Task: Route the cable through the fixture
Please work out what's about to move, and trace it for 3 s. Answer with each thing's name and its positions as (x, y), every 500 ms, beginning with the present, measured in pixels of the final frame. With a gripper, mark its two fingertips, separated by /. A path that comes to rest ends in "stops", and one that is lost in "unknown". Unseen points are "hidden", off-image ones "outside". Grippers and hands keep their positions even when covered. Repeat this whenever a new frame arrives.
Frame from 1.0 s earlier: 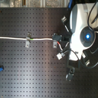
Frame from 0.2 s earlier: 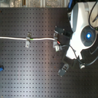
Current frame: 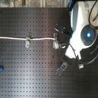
robot's right gripper: (72, 42)/(72, 41) (73, 41)/(73, 41) (73, 43)/(74, 42) (72, 42)/(73, 41) (72, 41)/(73, 40) (71, 42)/(71, 41) (71, 45)/(72, 44)

